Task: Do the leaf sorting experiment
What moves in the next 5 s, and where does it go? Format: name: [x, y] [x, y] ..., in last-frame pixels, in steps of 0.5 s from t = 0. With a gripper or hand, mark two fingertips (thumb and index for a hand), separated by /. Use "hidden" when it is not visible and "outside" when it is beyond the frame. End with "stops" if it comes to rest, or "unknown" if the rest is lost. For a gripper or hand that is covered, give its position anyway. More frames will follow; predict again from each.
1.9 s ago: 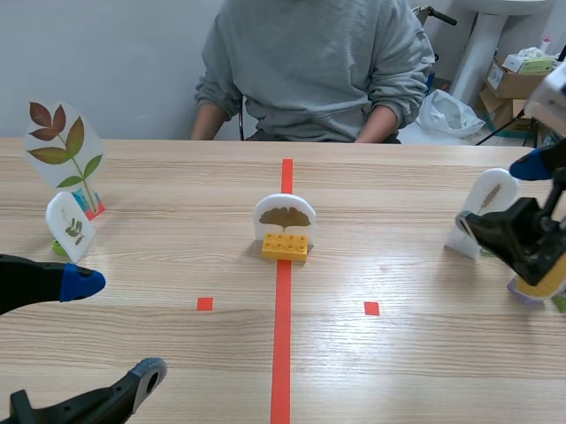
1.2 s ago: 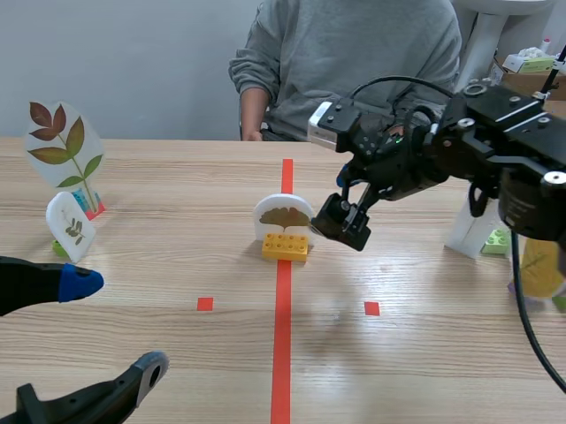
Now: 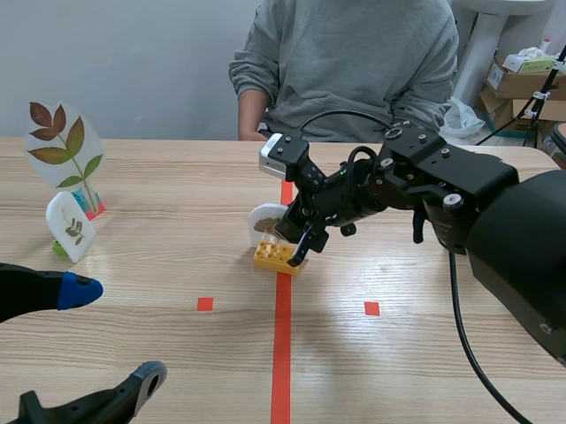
ginkgo leaf card on yellow brick: [279, 238] [279, 240] [357, 234] [460, 249] [512, 263] [517, 266] [522, 268] stops
robot's left gripper: [102, 295]/[158, 360] [102, 295]/[158, 360] [102, 295]/[158, 360] [102, 295]/[158, 360] [102, 287]/[159, 351] [102, 286]/[159, 350] [102, 286]/[159, 350] [102, 286]/[159, 350] [102, 284]/[159, 348] [103, 284]/[159, 348] [104, 282]/[161, 340]
robot's right gripper: [272, 225]/[279, 215] [276, 223]/[278, 220] [370, 196]/[374, 194] [471, 252]/[476, 251] [543, 255]/[547, 254] [533, 254]/[554, 254] [514, 231]/[564, 225] [521, 249]/outside [458, 283]/[505, 242] [403, 308]/[441, 255] [401, 301]/[440, 247]

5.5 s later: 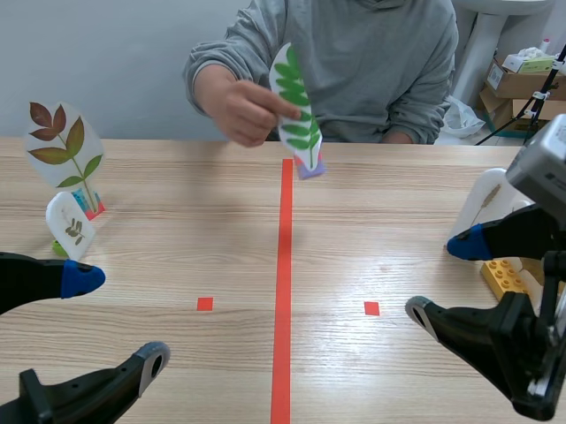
green fern leaf card on purple brick: [297, 112] [288, 183] [284, 211] stops
hand on the left: [288, 105]/[300, 115] [277, 180]/[286, 195] [292, 140]/[299, 157] [311, 113]/[323, 131] outside outside outside outside outside outside outside
robot's left gripper: [104, 282]/[161, 341] [104, 282]/[161, 341] [104, 282]/[161, 341] [104, 282]/[161, 342] [104, 282]/[161, 342] [104, 282]/[161, 342] [105, 280]/[160, 342] [148, 237]/[188, 286] [238, 207]/[274, 246] [273, 206]/[312, 241] [285, 209]/[310, 230]

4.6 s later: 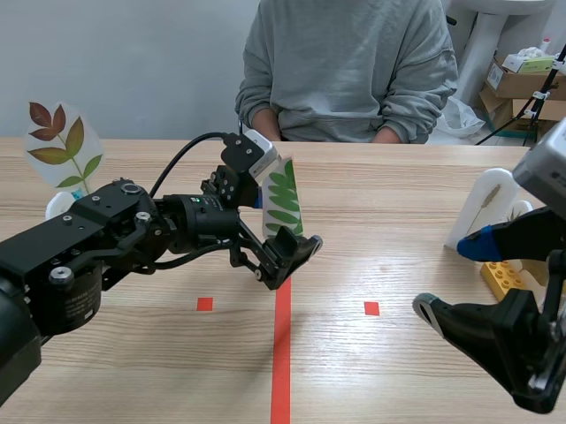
green fern leaf card on purple brick: [284, 211] [287, 215] [289, 219] [261, 231] [132, 251] [59, 248] [56, 248] [55, 239] stops
robot's left gripper: [276, 203]/[317, 238] [289, 209]/[311, 228] [303, 211]/[303, 211] [283, 220]/[283, 220] [131, 235]/[131, 235] [56, 242]/[56, 242] [56, 234]/[56, 234] [51, 225]/[55, 225] [20, 221]/[84, 224] outside/[37, 234] [19, 223]/[97, 267]

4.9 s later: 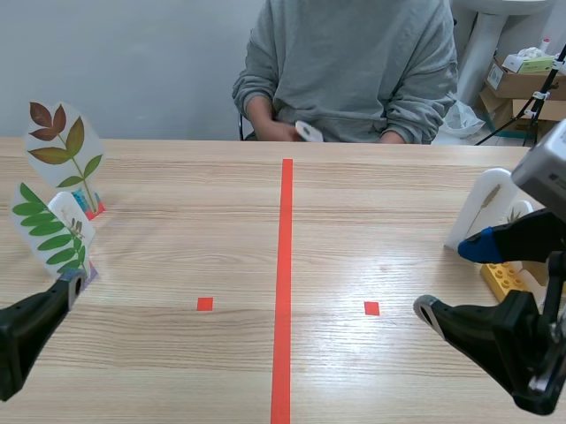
small white card with round leaf: [310, 135] [285, 204] [287, 241] stops
hand on the left: [301, 132]/[300, 141] [302, 200]/[264, 218] [321, 221]/[241, 238] outside outside outside outside outside outside outside outside
hand on the right: outside outside outside outside outside [280, 101]/[265, 125] [296, 58]/[283, 58] outside outside outside outside
robot's left gripper: outside/[75, 268] [76, 241]/[144, 288] [76, 238]/[144, 282] [76, 238]/[144, 282] [76, 238]/[144, 282] [76, 238]/[144, 282] [76, 238]/[144, 282] [75, 238]/[143, 282] [75, 238]/[143, 282] [77, 244]/[147, 282] [77, 248]/[148, 285]
robot's right gripper: [410, 300]/[452, 249] [438, 264]/[484, 219] [442, 263]/[488, 218] [440, 263]/[486, 220] [441, 267]/[487, 224] [441, 267]/[487, 224] [442, 269]/[488, 225] [451, 290]/[496, 244] [443, 217]/[484, 186] [340, 220]/[364, 184] [285, 254]/[305, 218]

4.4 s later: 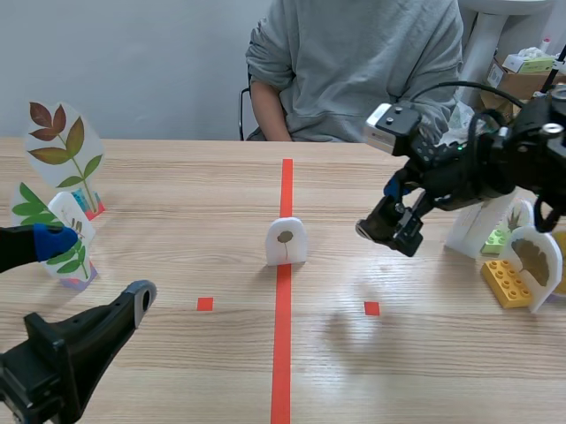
ginkgo leaf card on yellow brick: [524, 269] hidden hidden hidden hidden [524, 269] [524, 269] [528, 271] [530, 271] [537, 273] [539, 274]
small white card with round leaf: [287, 241] [286, 242] [285, 242] [283, 246] [280, 251] [326, 227] [439, 228] [506, 235] [507, 240] [489, 253] [483, 259]
hand on the left: outside outside outside outside outside outside [350, 125]/[345, 135] [417, 101]/[423, 114] [448, 99]/[455, 113] [424, 87]/[429, 96] [350, 139]/[347, 147]
robot's right gripper: [354, 224]/[380, 190] [288, 245]/[309, 209] [267, 269]/[285, 233] [269, 258]/[278, 240] [272, 248]/[274, 245] [299, 220]/[301, 217] [435, 232]/[438, 231] [521, 223]/[526, 222] [511, 232]/[516, 231] [499, 234]/[527, 231] [480, 237]/[524, 229]

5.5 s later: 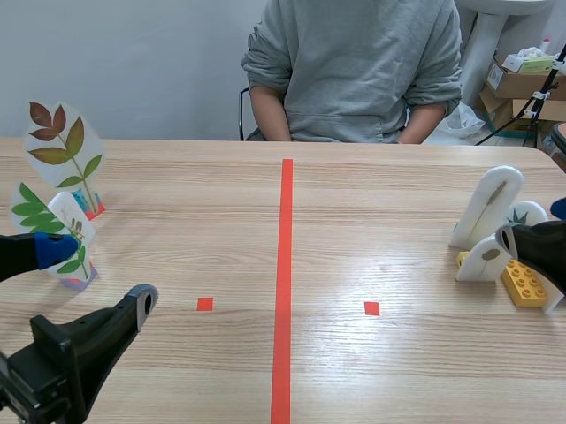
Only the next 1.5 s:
robot's left gripper: [76, 248]/[147, 285] [77, 248]/[147, 285] [67, 238]/[138, 275] [68, 239]/[138, 277]
robot's right gripper: [498, 227]/[551, 204] [427, 231]/[478, 190] stops

